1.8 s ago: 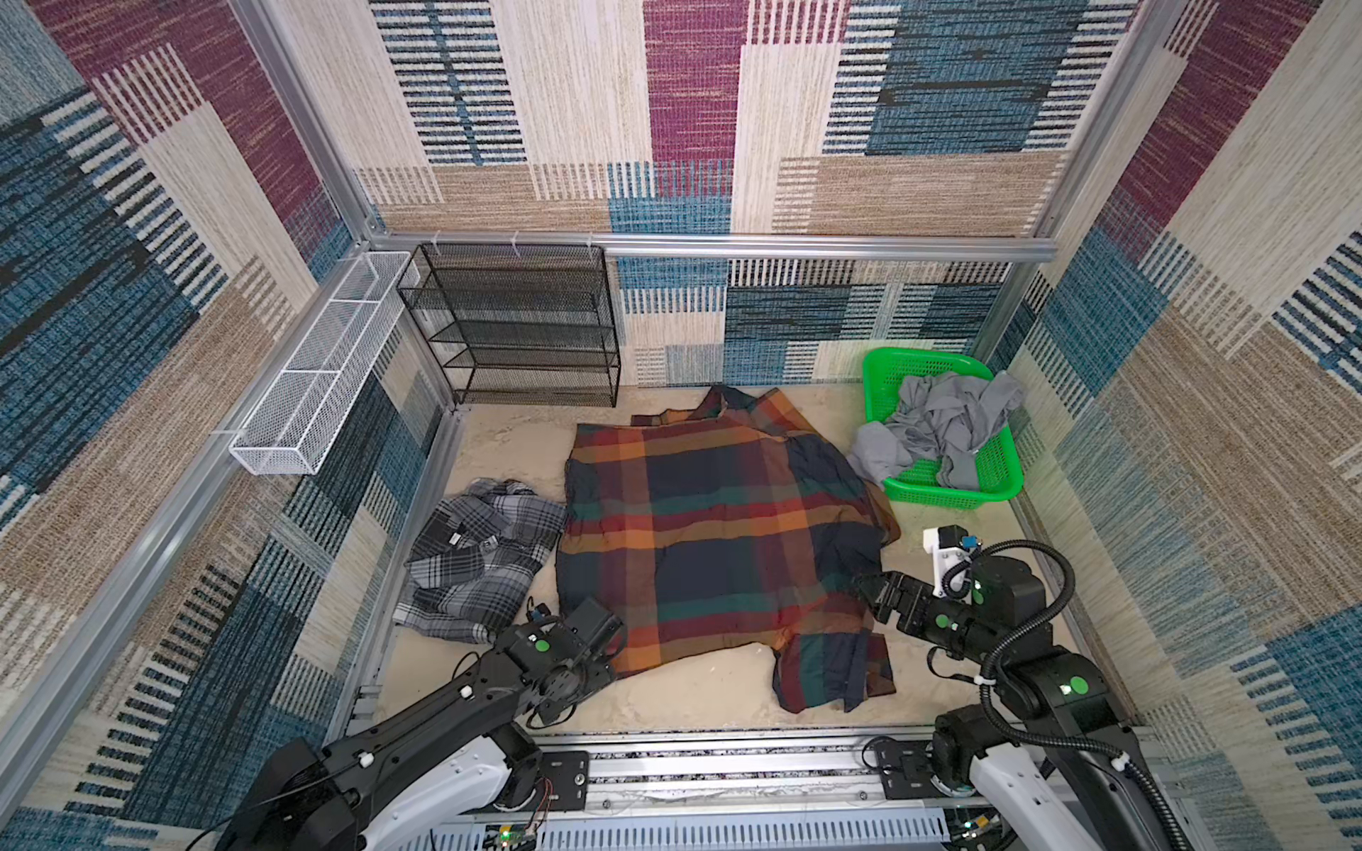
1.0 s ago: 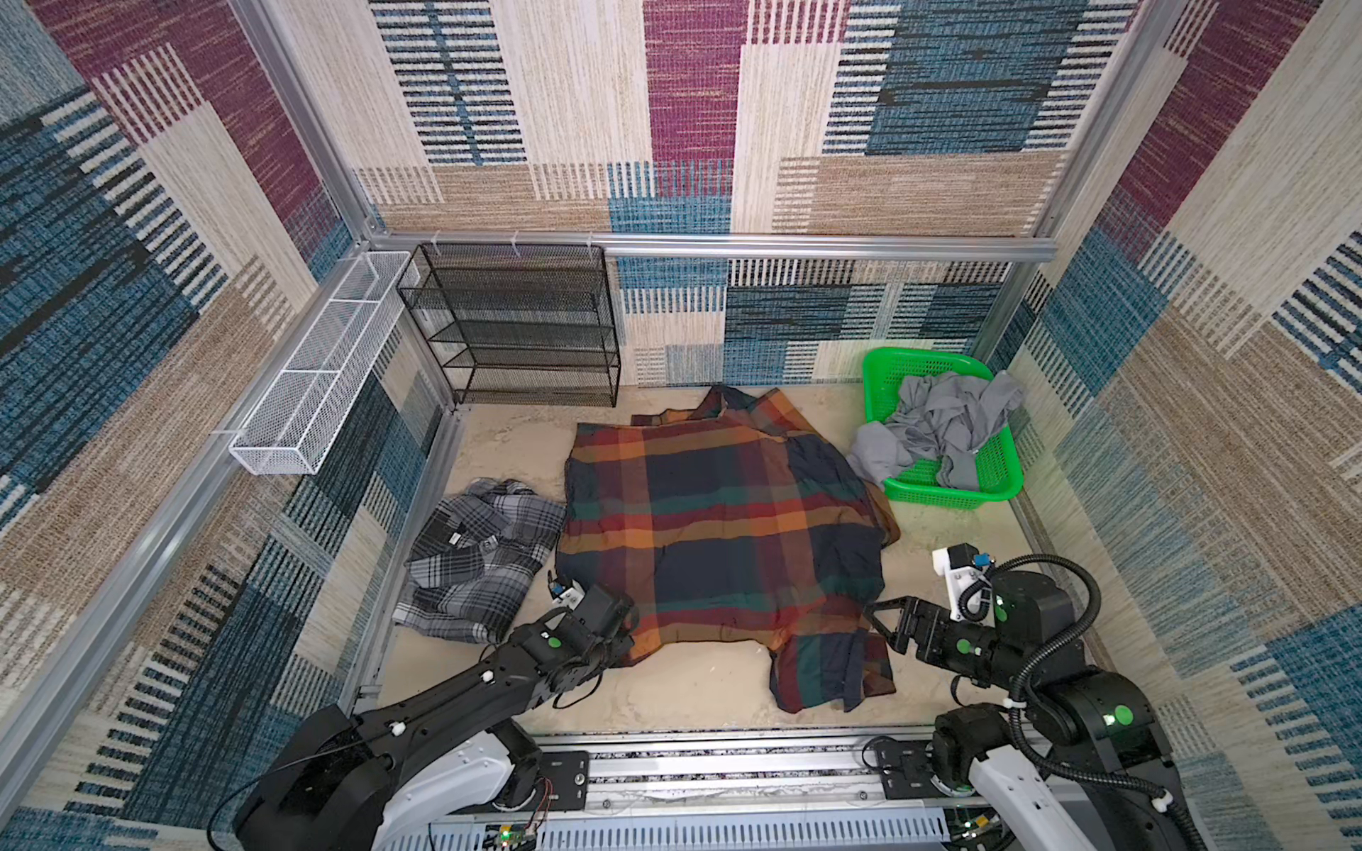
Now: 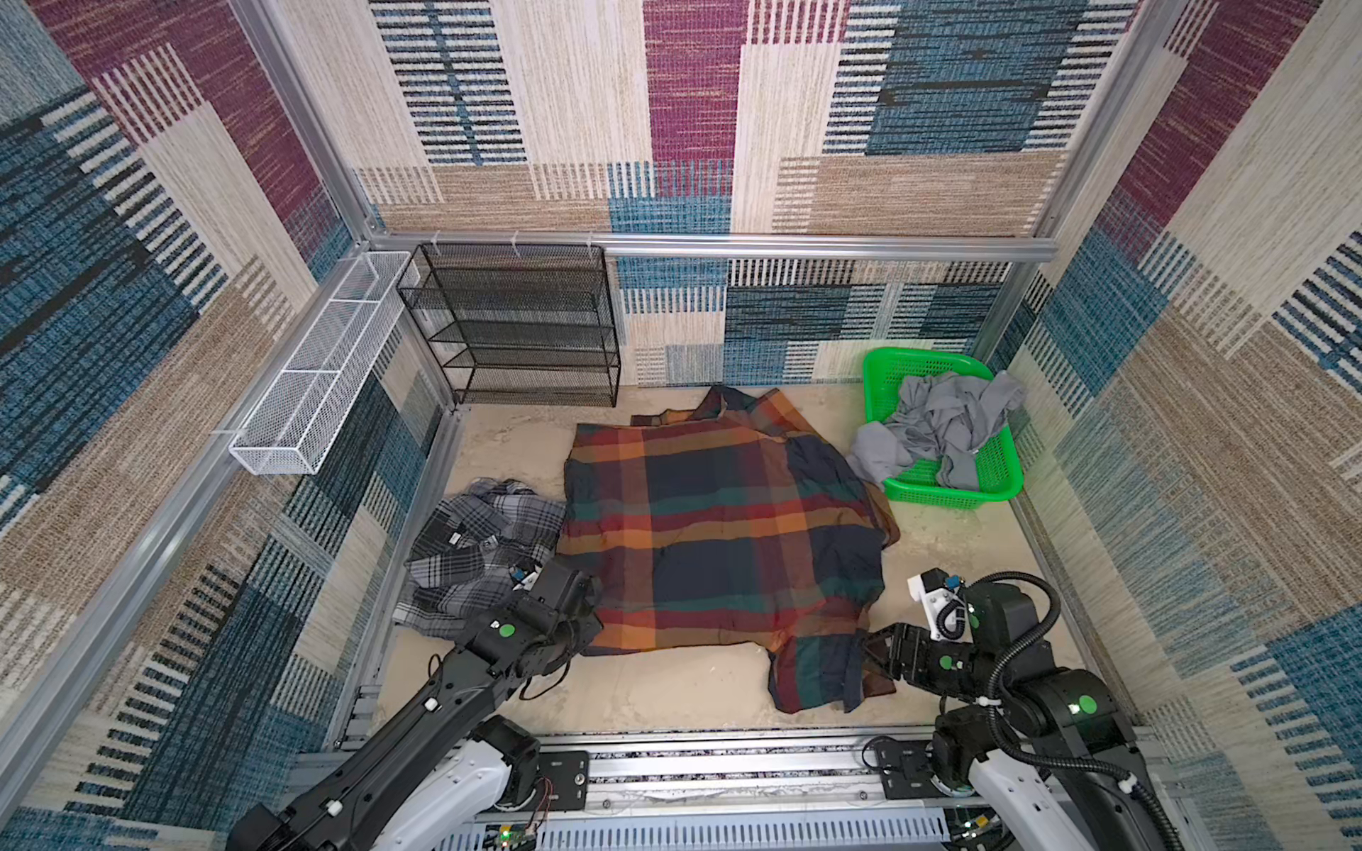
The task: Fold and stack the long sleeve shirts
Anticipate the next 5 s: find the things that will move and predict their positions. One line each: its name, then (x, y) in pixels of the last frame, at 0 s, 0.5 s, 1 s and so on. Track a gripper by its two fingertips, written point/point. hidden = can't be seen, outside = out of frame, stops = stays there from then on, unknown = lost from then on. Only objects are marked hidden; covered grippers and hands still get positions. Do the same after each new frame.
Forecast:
robot's right gripper: (857, 645)/(881, 654) (849, 631)/(873, 642) (846, 595)/(876, 606) (863, 605)/(891, 618) (885, 607)/(912, 620) (911, 597)/(940, 611) (918, 566)/(953, 585) (860, 588)/(889, 606) (874, 617)/(905, 630) (857, 650)/(884, 663) (847, 651)/(869, 665)

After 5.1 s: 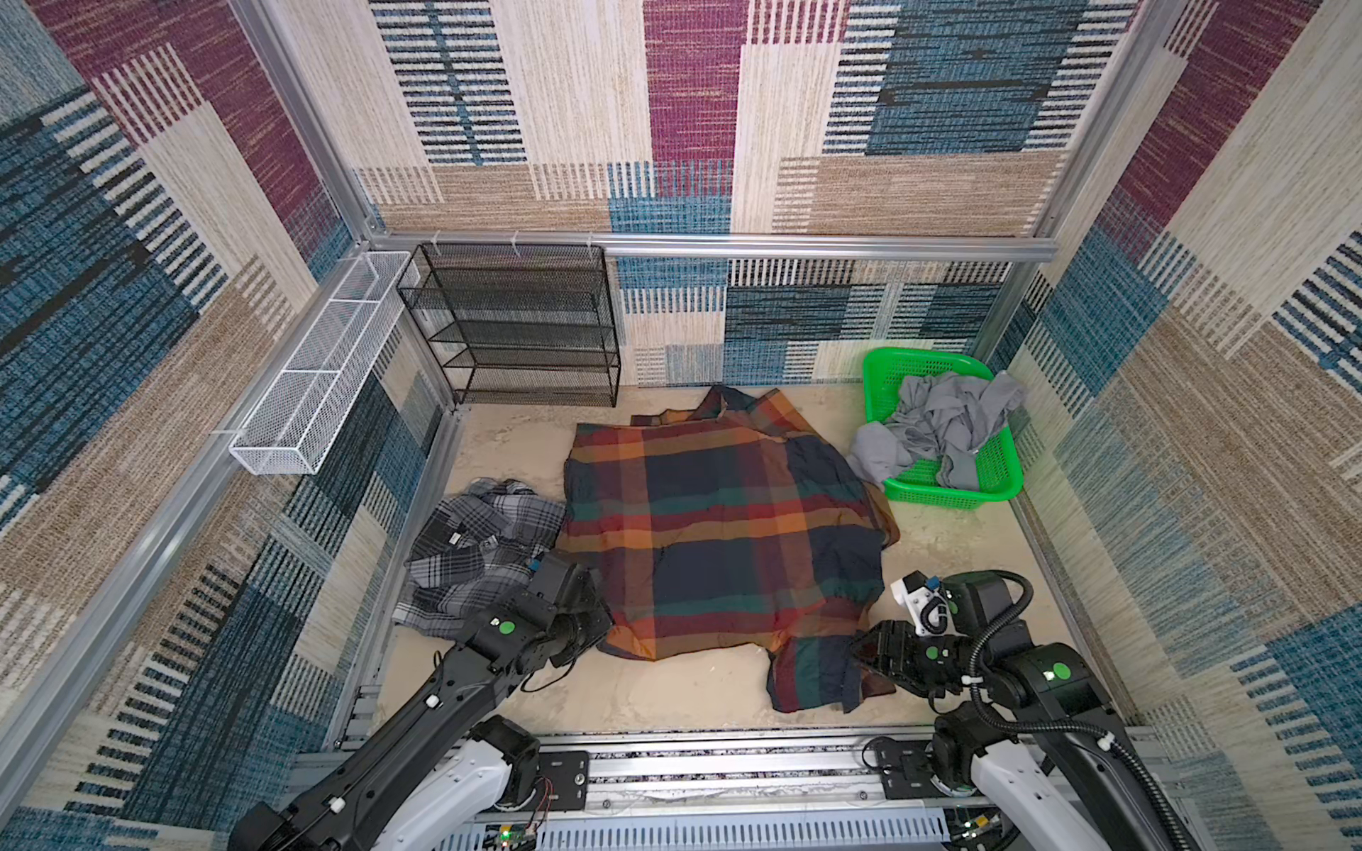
multicolor plaid long sleeve shirt: (723, 538) (725, 534) (726, 525) (728, 515) (728, 507) stops
robot's left gripper: (603, 621)/(605, 619) (601, 619)/(603, 618) (572, 596)/(574, 595) (563, 577)/(564, 575) (561, 577)/(563, 575) (569, 566)/(571, 565) (555, 559)/(577, 547) (533, 564)/(579, 536) (528, 595)/(575, 564) (543, 593)/(584, 566) (555, 604)/(578, 587)
robot's right gripper: (845, 652)/(867, 665) (849, 648)/(849, 648) (860, 591)/(861, 592) (848, 553)/(849, 553) (844, 516)/(845, 516) (841, 514)/(842, 514) (842, 503)/(843, 503) (843, 490)/(844, 490) (833, 487)/(834, 487) (826, 470)/(844, 475) (830, 491)/(852, 498)

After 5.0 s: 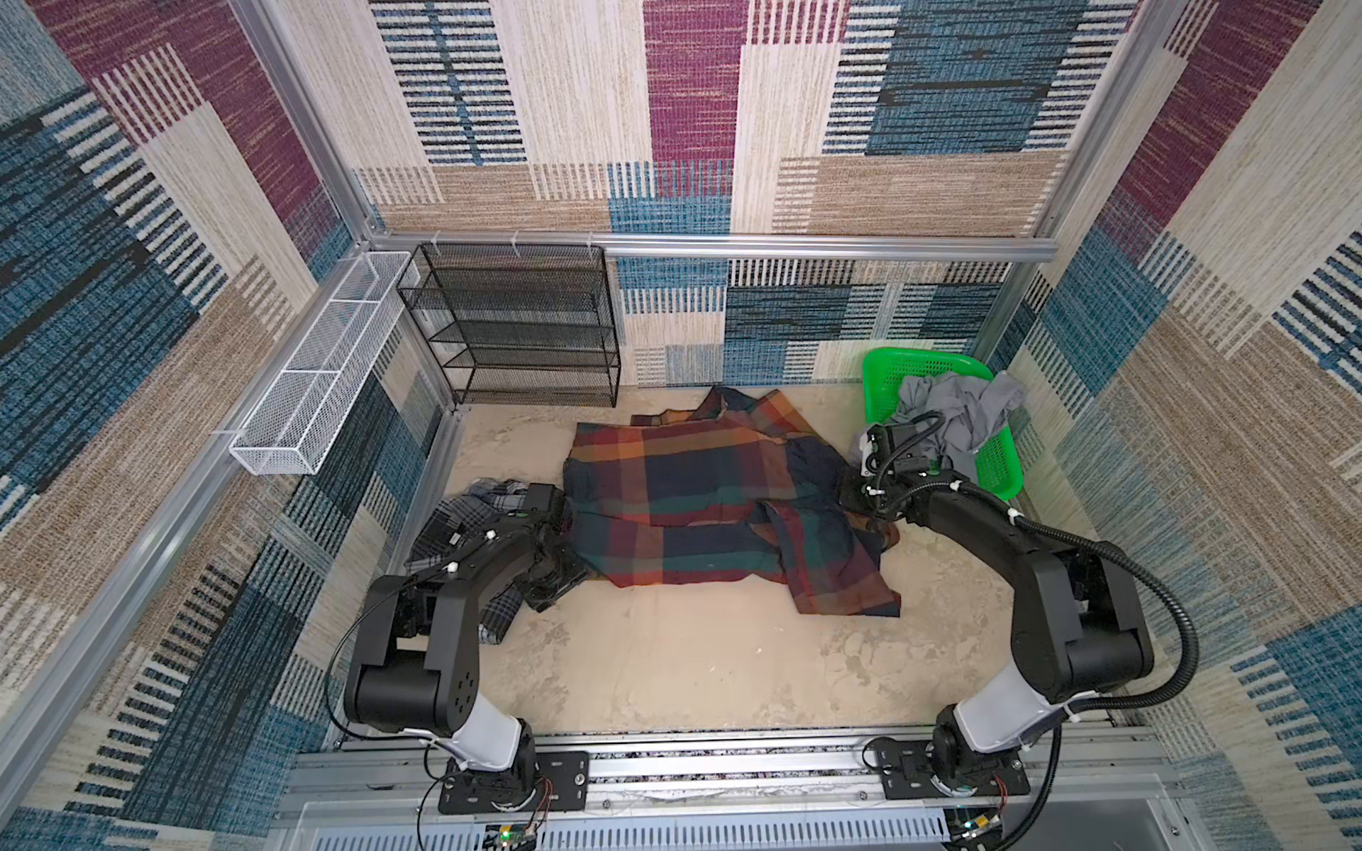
multicolor plaid long sleeve shirt: (730, 500) (730, 500) (730, 500) (727, 506) (713, 523) (711, 530) (717, 540) (717, 540) (717, 540) (747, 536) (747, 536)
robot's left gripper: (555, 604)/(578, 587) (547, 587)/(573, 566) (555, 577)/(576, 560) (568, 571)/(570, 570) (541, 621)/(543, 619) (536, 624)/(538, 623) (514, 604)/(549, 578) (549, 548)/(579, 530) (566, 533)/(595, 519) (582, 506)/(615, 493) (681, 577)/(719, 576)
robot's right gripper: (830, 491)/(852, 498) (833, 496)/(857, 503) (832, 487)/(855, 494) (831, 496)/(855, 502) (827, 524)/(851, 533) (829, 528)/(853, 541) (846, 529)/(870, 546) (779, 458)/(805, 463) (774, 468)/(798, 473) (815, 473)/(843, 485) (817, 421)/(858, 439)

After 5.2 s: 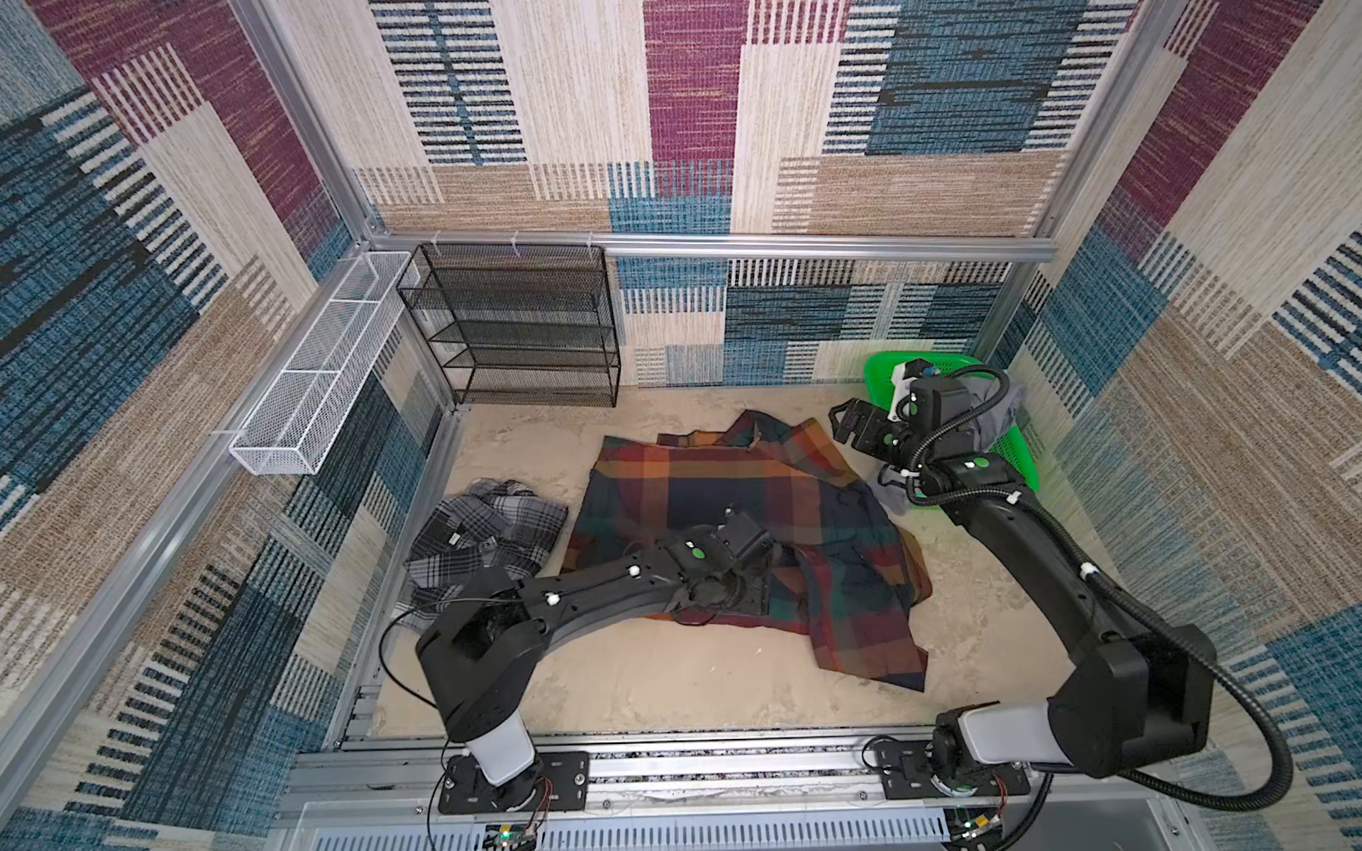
robot's left gripper: (729, 597)/(768, 599) (791, 623)/(829, 627) (821, 627)/(835, 628) (834, 554)/(836, 554) (807, 482)/(827, 465) (754, 443)/(787, 427) (673, 477)/(729, 473) (632, 506)/(687, 500) (608, 526)/(662, 517) (580, 524)/(635, 511) (572, 543)/(626, 530)
robot's right gripper: (832, 412)/(876, 429) (856, 413)/(904, 430) (861, 415)/(909, 432) (861, 428)/(909, 446) (854, 480)/(901, 499) (847, 548)/(890, 570) (847, 585)/(877, 600) (846, 572)/(847, 572) (832, 574)/(836, 576) (826, 480)/(834, 484) (827, 567)/(853, 582)

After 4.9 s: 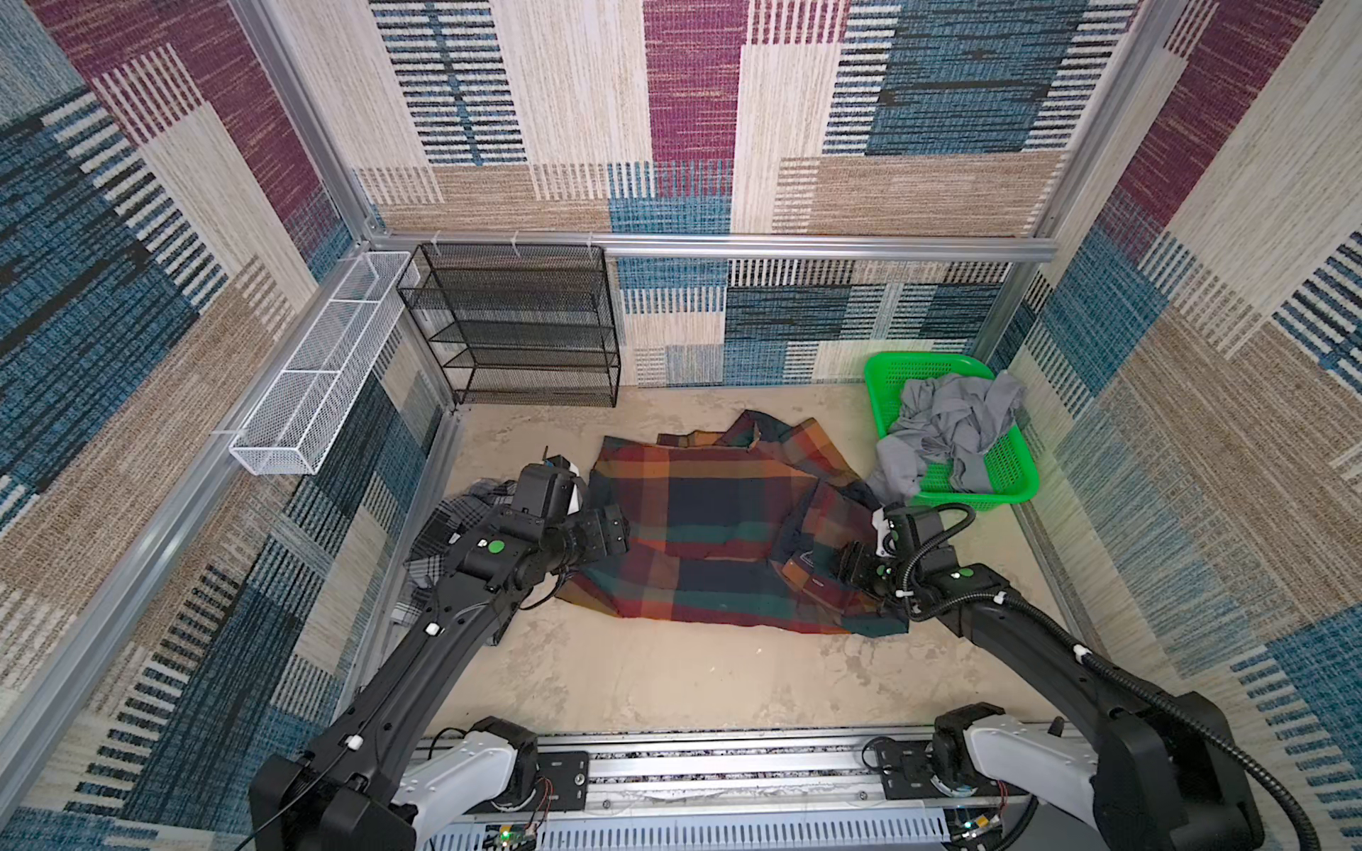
robot's left gripper: (573, 540)/(627, 526) (565, 552)/(620, 541) (560, 556)/(615, 544) (558, 558)/(613, 545) (558, 554)/(612, 541) (553, 548)/(608, 535) (545, 546)/(600, 532) (515, 553)/(574, 538) stops
robot's right gripper: (827, 563)/(853, 577) (838, 560)/(866, 574) (836, 583)/(860, 595) (837, 566)/(838, 566) (847, 458)/(848, 458) (849, 354)/(850, 354) (818, 415)/(819, 415) (747, 493)/(747, 494) (683, 514)/(684, 515) (627, 543)/(627, 544) (616, 568)/(617, 569)

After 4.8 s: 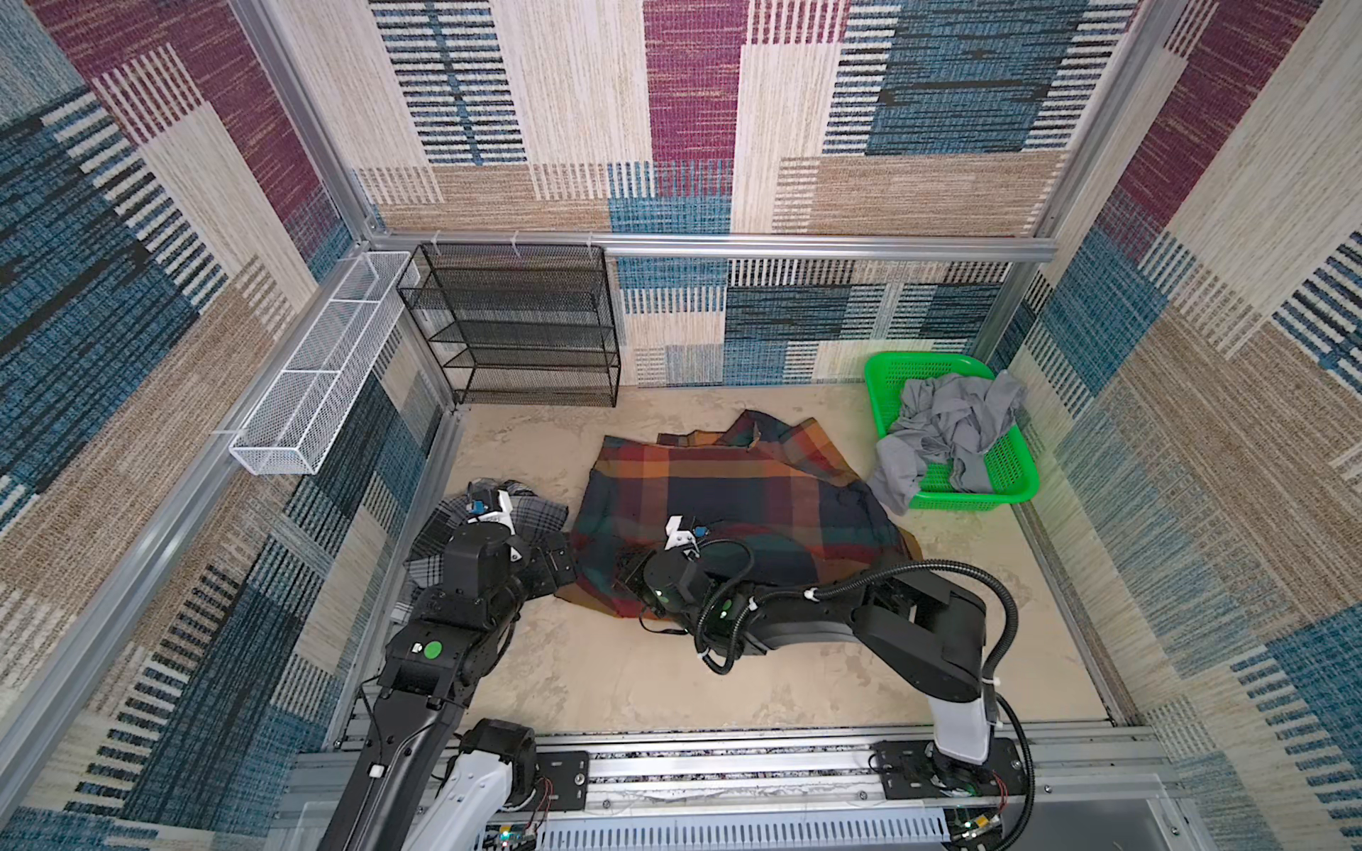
robot's left gripper: (509, 554)/(568, 537) (510, 555)/(569, 538) (512, 556)/(570, 539) (549, 582)/(600, 563) (591, 627)/(630, 597) (612, 599)/(625, 587) (615, 535)/(617, 534) (603, 586)/(606, 586) (574, 594)/(611, 586) (538, 614)/(575, 596) (546, 597)/(575, 577)
robot's right gripper: (617, 556)/(618, 556) (618, 532)/(618, 533) (613, 578)/(623, 591) (658, 556)/(683, 569) (721, 518)/(756, 523) (735, 528)/(772, 528) (745, 532)/(780, 530) (753, 542)/(788, 548) (774, 569)/(808, 588) (757, 533)/(790, 548) (717, 521)/(748, 526)

